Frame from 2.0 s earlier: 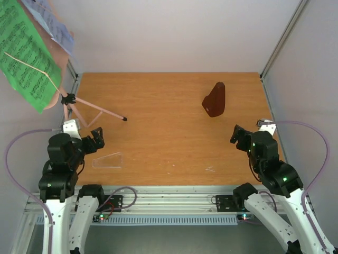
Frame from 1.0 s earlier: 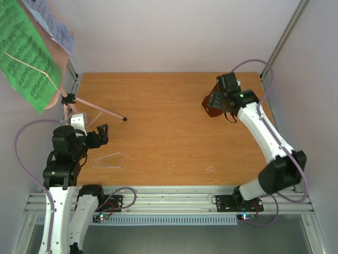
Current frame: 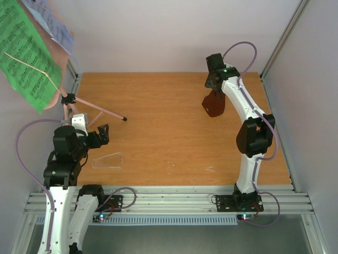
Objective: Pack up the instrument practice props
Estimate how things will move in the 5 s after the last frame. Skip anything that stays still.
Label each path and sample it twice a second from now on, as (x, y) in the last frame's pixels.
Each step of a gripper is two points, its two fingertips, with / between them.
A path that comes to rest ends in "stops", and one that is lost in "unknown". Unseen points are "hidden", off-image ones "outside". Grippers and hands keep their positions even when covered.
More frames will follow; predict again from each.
brown wooden metronome: (214, 101) (214, 101) (214, 102) (214, 103) (214, 103) (213, 104) (189, 120) (177, 137) (175, 143) stops
robot's left gripper: (87, 128)/(108, 126) (87, 128)/(108, 126) (88, 128)/(109, 126) (88, 128)/(109, 126) (88, 128)/(109, 126) (88, 128)/(109, 126) (89, 128)/(110, 126) (93, 128)/(113, 127) (96, 128)/(116, 128) stops
robot's right gripper: (213, 85)/(227, 85) (215, 87)/(226, 87) (214, 93)/(224, 90) (214, 88)/(228, 86) (215, 89)/(226, 87) (215, 91)/(223, 90) (193, 110)/(199, 105) (179, 130)/(182, 123) (177, 133)/(190, 116) (171, 137)/(186, 122) (175, 134)/(188, 124)

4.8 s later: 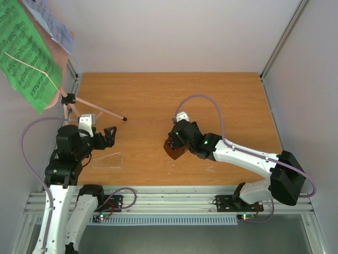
brown wooden metronome: (176, 143) (178, 143) (178, 143) (179, 144) (179, 144) (179, 144) (178, 143) (170, 143) (167, 143) stops
robot's left gripper: (96, 128)/(116, 128) (97, 128)/(117, 128) (97, 128)/(117, 128) (98, 128)/(117, 128) (98, 128)/(118, 128) (98, 128)/(118, 128) (109, 132)/(126, 133) (140, 144)/(153, 149) (143, 142)/(156, 146) (145, 147)/(158, 151) (151, 144)/(163, 150)
robot's right gripper: (174, 134)/(187, 123) (176, 139)/(189, 127) (177, 139)/(187, 130) (179, 141)/(188, 132) (178, 143)/(188, 133) (178, 141)/(188, 132) (178, 139)/(186, 131) (165, 141)/(171, 130) (163, 145)/(173, 128) (178, 146)/(193, 132) (187, 154)/(200, 149)

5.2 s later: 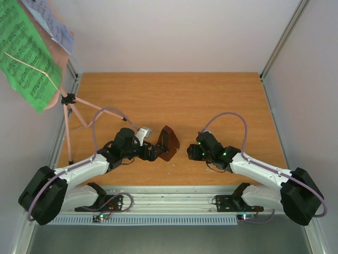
brown wooden metronome: (167, 143) (168, 143) (169, 144) (170, 148) (170, 148) (170, 148) (170, 148) (170, 148) (171, 149) (175, 158) (178, 167)
robot's left gripper: (151, 144)/(164, 150) (154, 140)/(166, 148) (158, 143)/(169, 151) (162, 152)/(171, 161) (145, 144)/(158, 152) (143, 137)/(158, 141) (155, 130)/(172, 132) (164, 130)/(183, 134) (168, 131)/(183, 136) (172, 138)/(182, 144) (175, 146)/(184, 155)
robot's right gripper: (188, 152)/(200, 148) (184, 149)/(195, 146) (180, 148)/(190, 145) (180, 149)/(190, 146) (185, 149)/(199, 143) (185, 155)/(199, 143) (177, 154)/(188, 138) (180, 156)/(191, 140) (186, 156)/(198, 141) (188, 158)/(200, 144) (187, 161)/(198, 145)

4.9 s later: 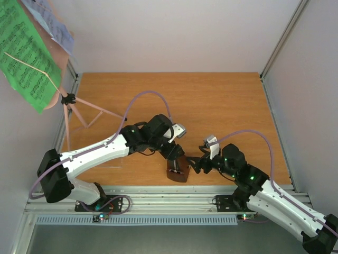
robot's left gripper: (176, 146)/(184, 154) (172, 145)/(184, 156) (171, 147)/(183, 155) (175, 148)/(185, 153) (178, 151)/(187, 154) (178, 151)/(187, 154) (180, 151)/(189, 155) (179, 152)/(188, 156) (180, 152)/(188, 156) (181, 154)/(188, 158) (178, 151)/(187, 157)
robot's right gripper: (187, 160)/(199, 145) (186, 167)/(196, 149) (185, 170)/(193, 150) (182, 168)/(189, 147) (178, 167)/(186, 147) (180, 164)/(189, 145) (180, 164)/(189, 146) (181, 164)/(189, 147) (182, 163)/(189, 149) (181, 163)/(188, 149) (181, 165)/(191, 146)

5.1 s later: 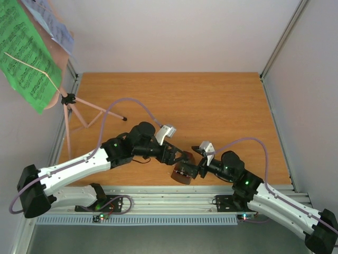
brown wooden metronome: (183, 168) (183, 168) (183, 168) (183, 168) (183, 167) (180, 160) (172, 152) stops
robot's left gripper: (176, 149)/(186, 156) (164, 158)/(173, 165) (166, 163)/(173, 170) (170, 167)/(175, 171) (172, 167)/(176, 170) (171, 164)/(175, 166) (164, 157)/(168, 159) (154, 151)/(164, 153) (120, 158)/(137, 152) (103, 166)/(119, 153) (99, 176)/(111, 161)
robot's right gripper: (182, 165)/(192, 146) (194, 161)/(207, 146) (193, 174)/(203, 165) (189, 175)/(198, 167) (187, 172)/(194, 165) (183, 165)/(190, 159) (174, 158)/(181, 152) (175, 160)/(184, 151) (198, 155)/(215, 146) (207, 155)/(226, 148) (211, 155)/(230, 149)

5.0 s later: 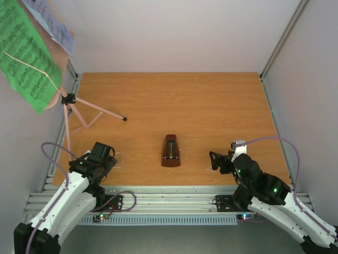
clear plastic metronome cover: (109, 161) (109, 161) (109, 161) (112, 161) (116, 161) (120, 159) (130, 152) (151, 151) (170, 160) (180, 165) (181, 162)
robot's left gripper: (99, 176)/(111, 161) (103, 172)/(110, 163) (104, 170)/(108, 166) (108, 165)/(108, 165) (110, 165)/(113, 164) (115, 162)/(115, 162) (124, 154)/(125, 154) (142, 145)/(143, 145) (166, 155)/(166, 155) (181, 161)/(181, 161) (181, 157)/(181, 157)
robot's right gripper: (211, 155)/(230, 149) (210, 155)/(229, 149) (210, 156)/(229, 149) (210, 156)/(229, 149) (210, 156)/(229, 149) (210, 155)/(229, 149) (205, 156)/(223, 148) (195, 159)/(208, 146) (184, 160)/(188, 142) (185, 159)/(184, 138) (183, 158)/(182, 139)

